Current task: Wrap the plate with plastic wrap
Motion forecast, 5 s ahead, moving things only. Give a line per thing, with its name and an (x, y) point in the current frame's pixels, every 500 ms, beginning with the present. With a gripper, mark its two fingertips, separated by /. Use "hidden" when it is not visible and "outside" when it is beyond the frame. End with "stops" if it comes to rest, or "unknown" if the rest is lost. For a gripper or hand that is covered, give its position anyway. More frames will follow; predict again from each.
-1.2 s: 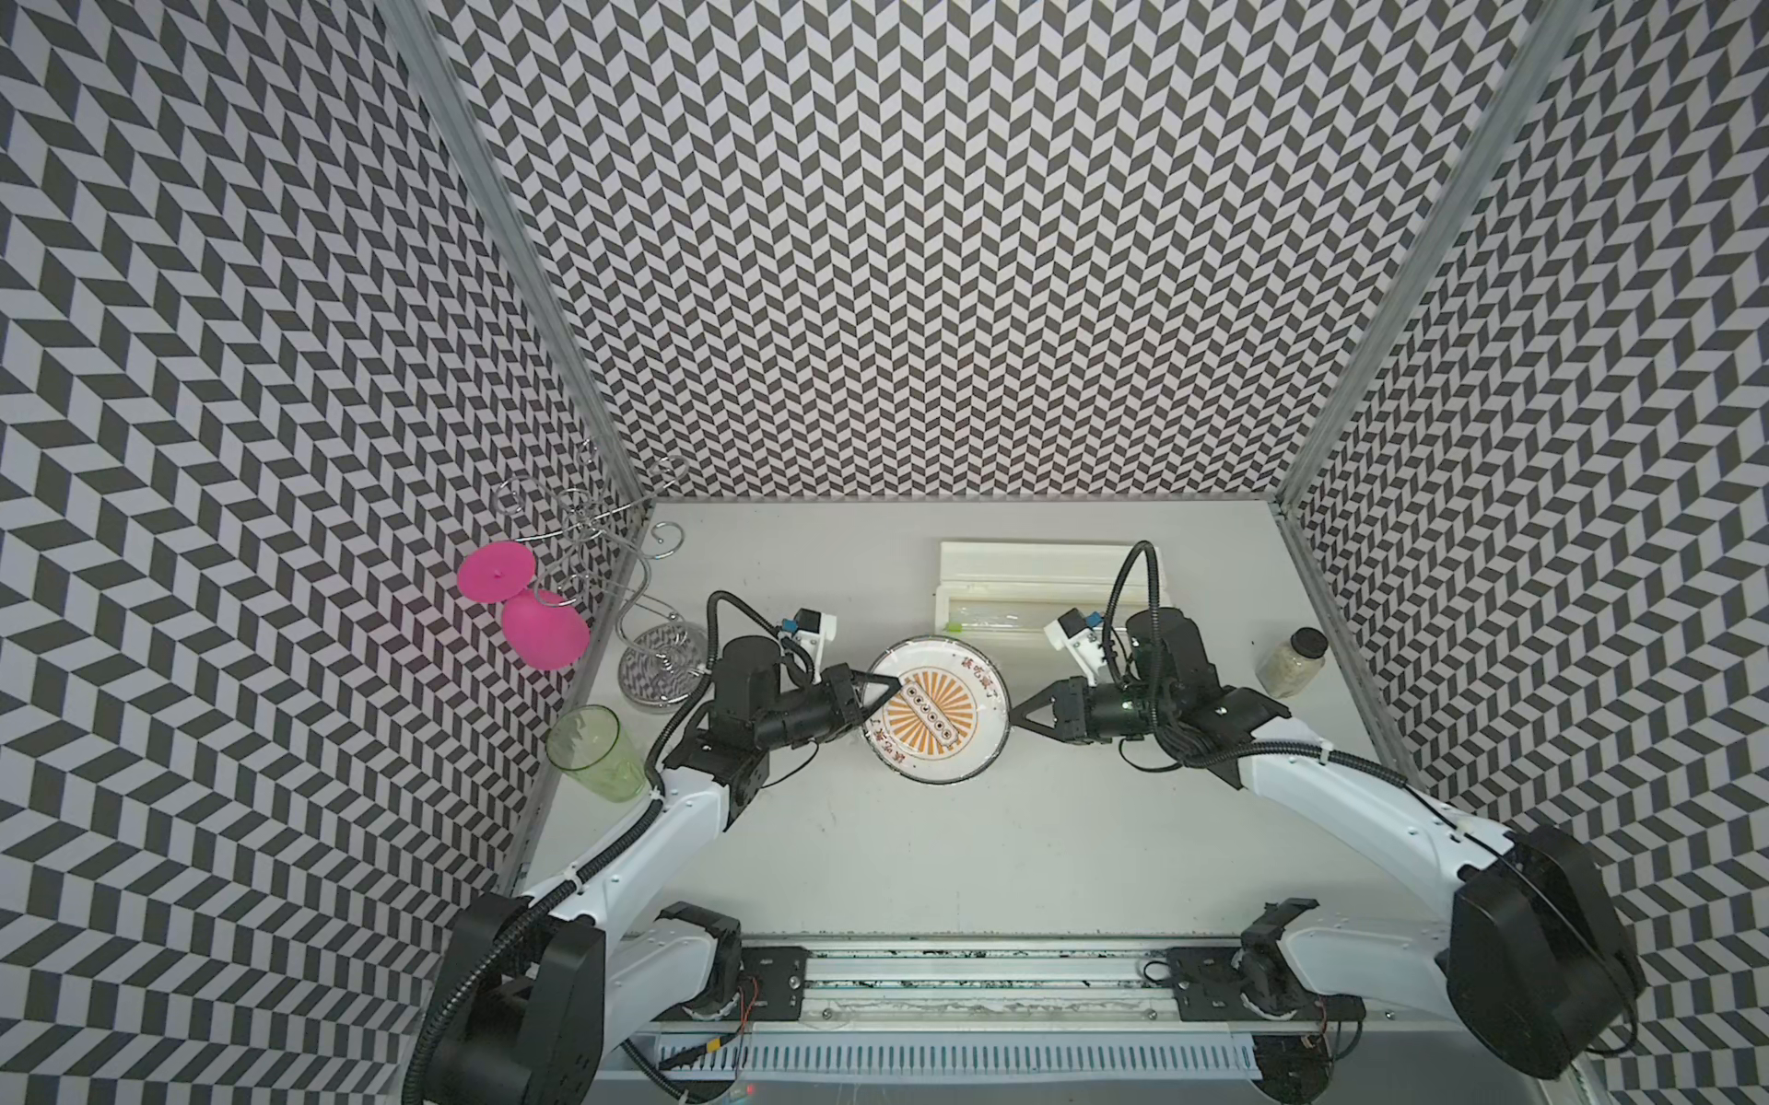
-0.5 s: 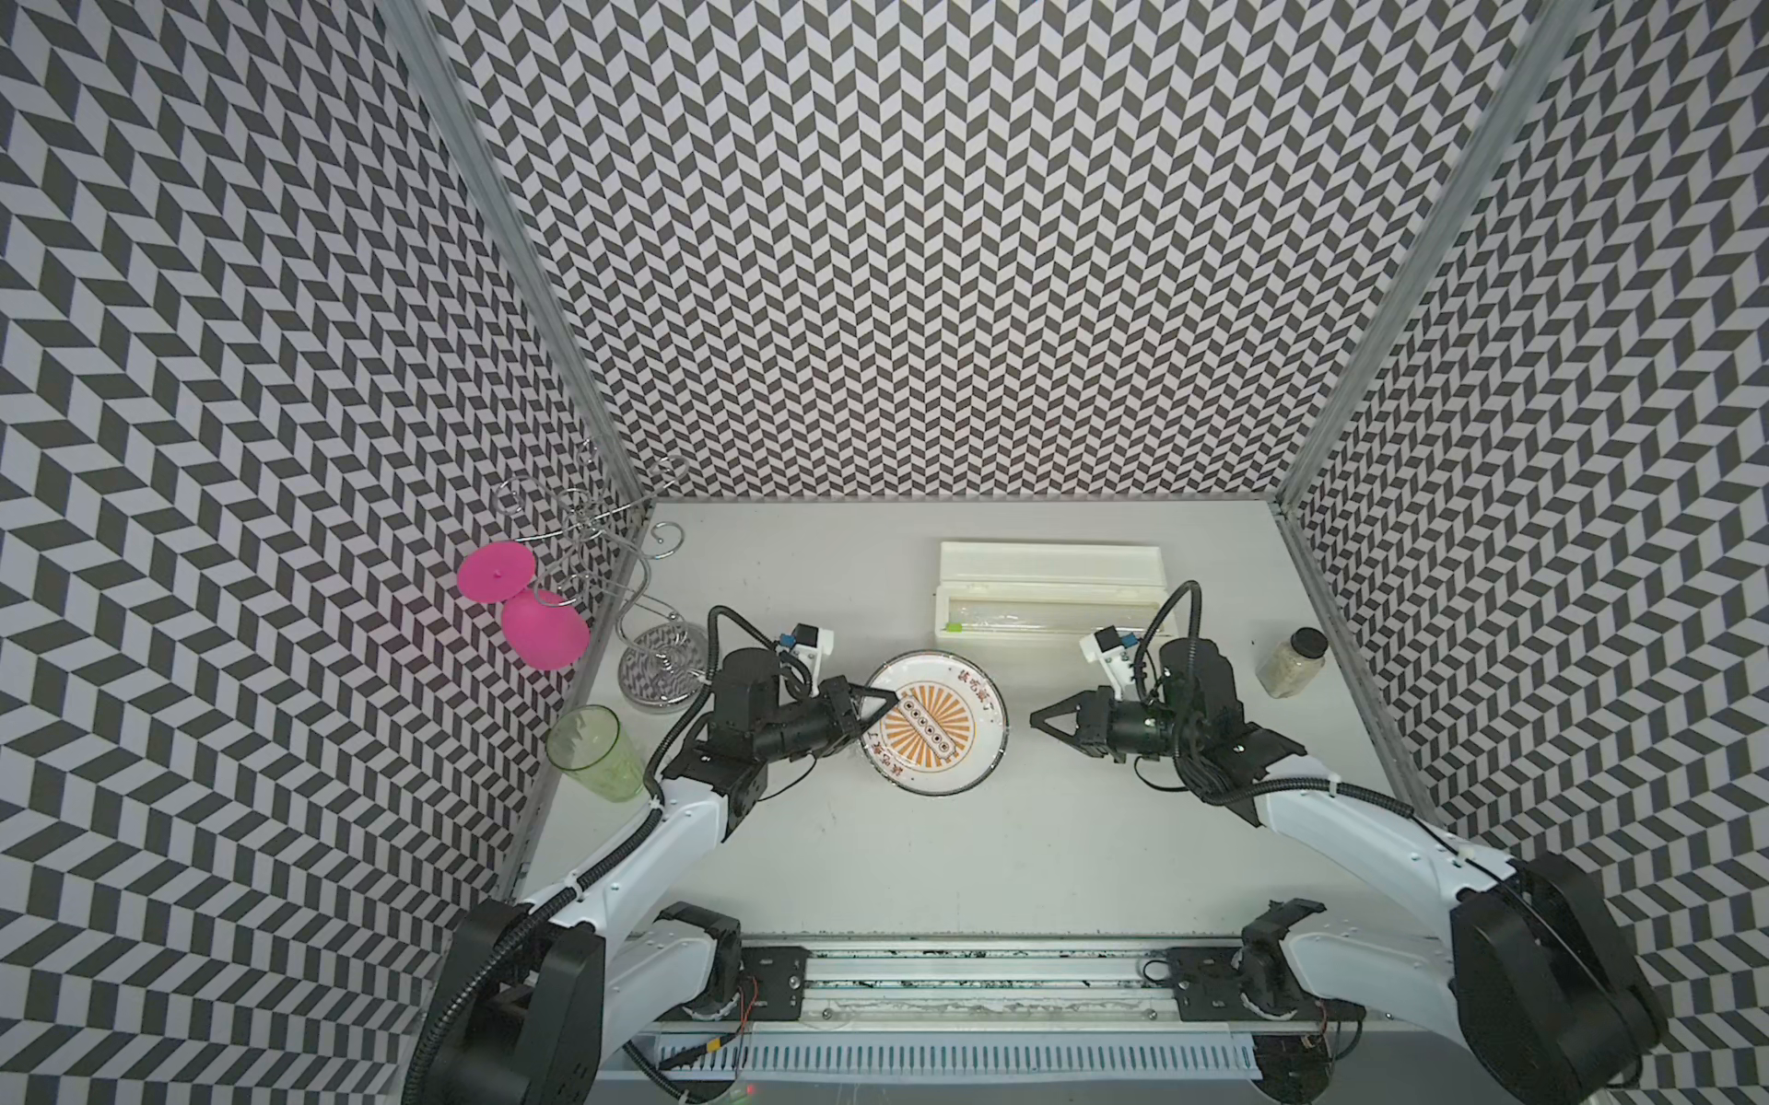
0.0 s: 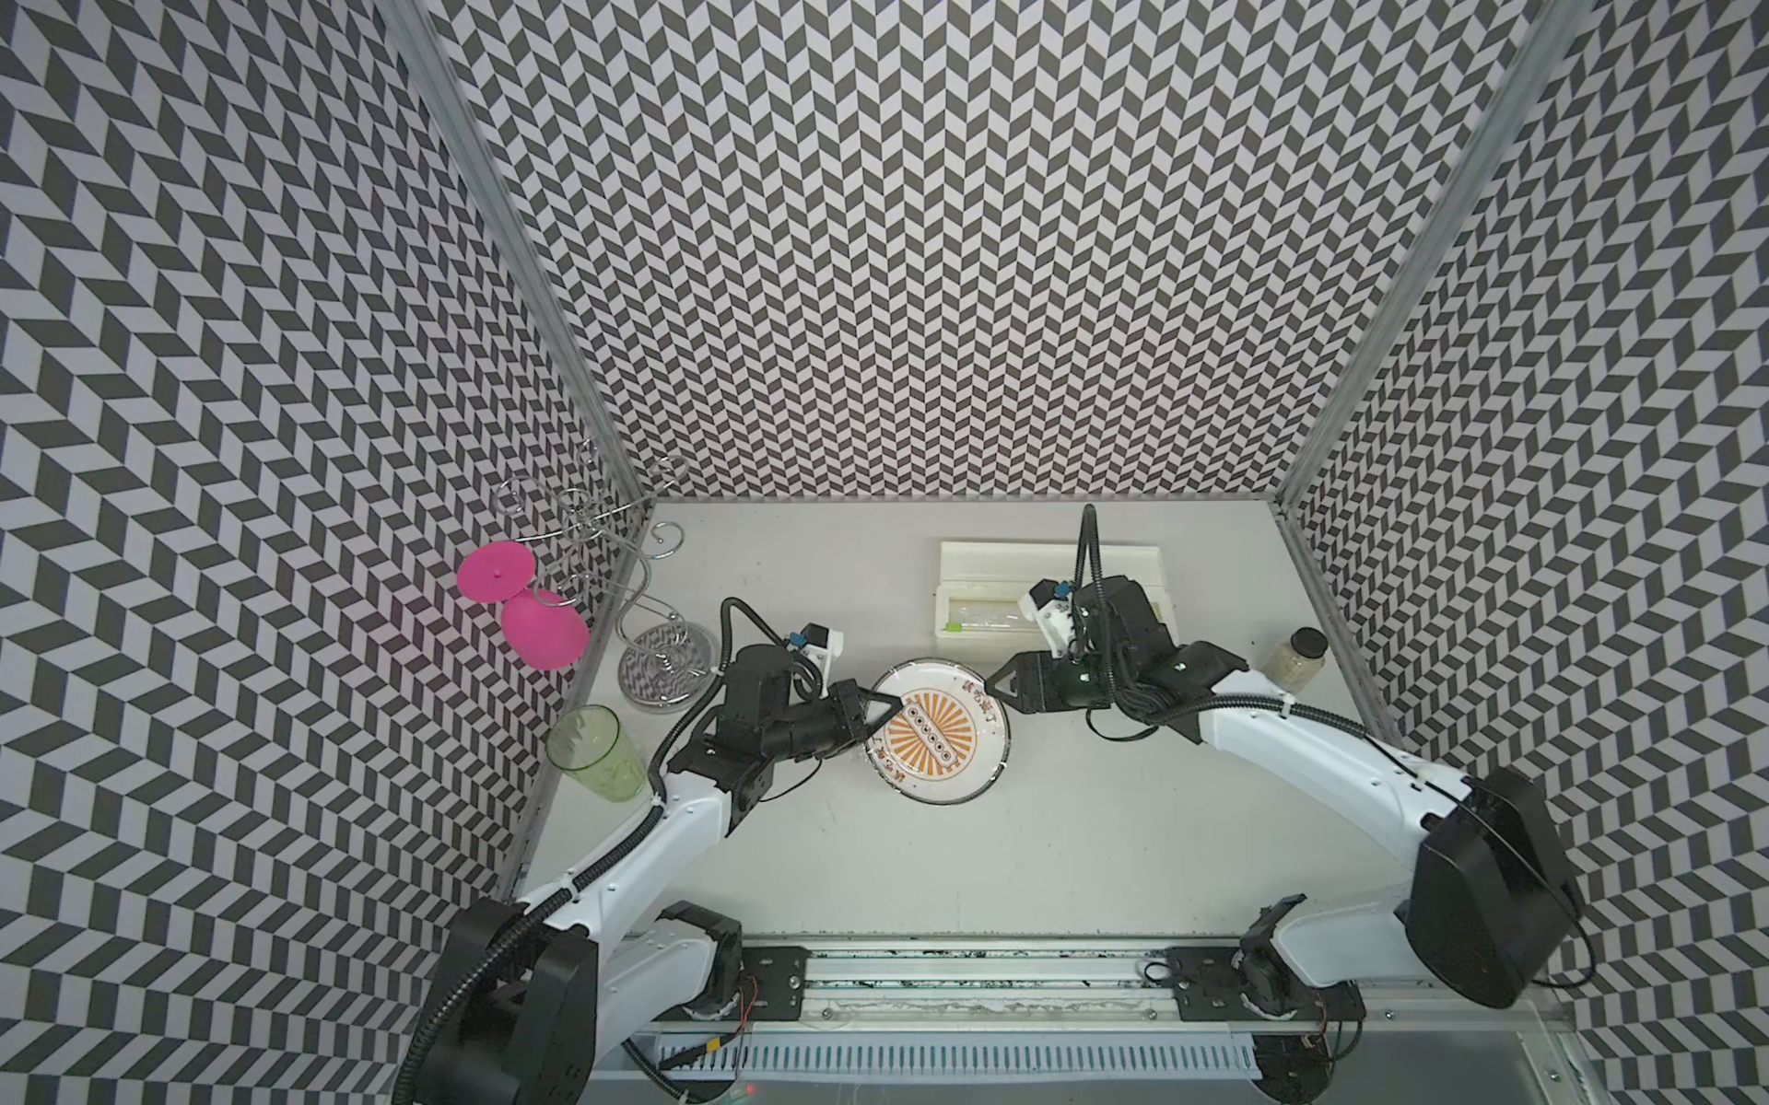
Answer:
robot's right gripper: (987, 685)/(1011, 685) (989, 694)/(999, 693) (1002, 691)/(1003, 691) (1002, 700)/(1017, 699) (1000, 737)/(1019, 737) (1000, 746)/(1006, 746) (1006, 741)/(1007, 741) (997, 749)/(1008, 752) (979, 677)/(1013, 666) (967, 702)/(988, 692) (978, 727)/(984, 725)

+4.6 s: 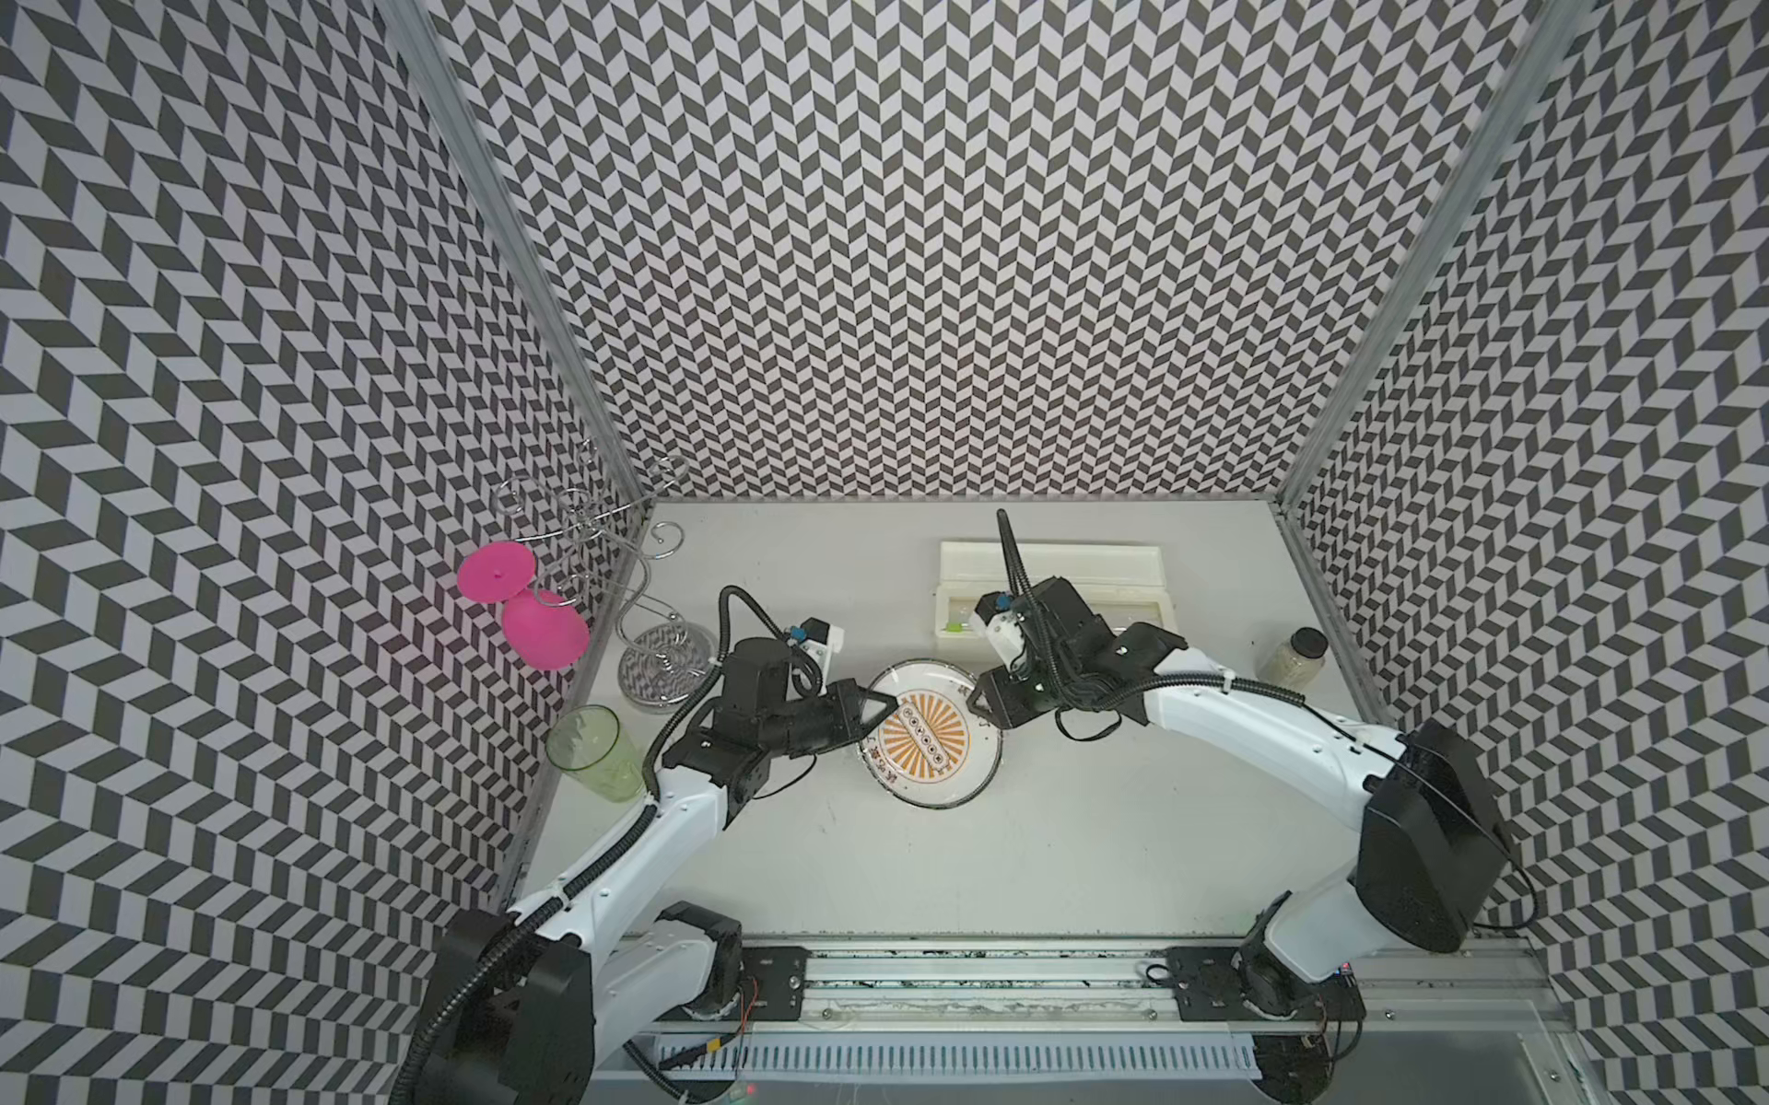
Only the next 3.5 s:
orange patterned plate: (932, 735) (932, 751) (961, 763) stops
robot's left gripper: (894, 705)/(896, 704) (897, 719)/(899, 718) (934, 728)/(936, 727) (936, 747)/(940, 745) (903, 736)/(943, 725) (839, 636)/(900, 643) (690, 658)/(757, 641) (703, 641)/(771, 635)
robot's right gripper: (968, 706)/(987, 698) (981, 730)/(986, 728) (1018, 736)/(1021, 735) (1024, 746)/(1028, 746) (1015, 737)/(1040, 734) (1074, 626)/(1132, 616) (1185, 657)/(1259, 671) (1189, 625)/(1262, 640)

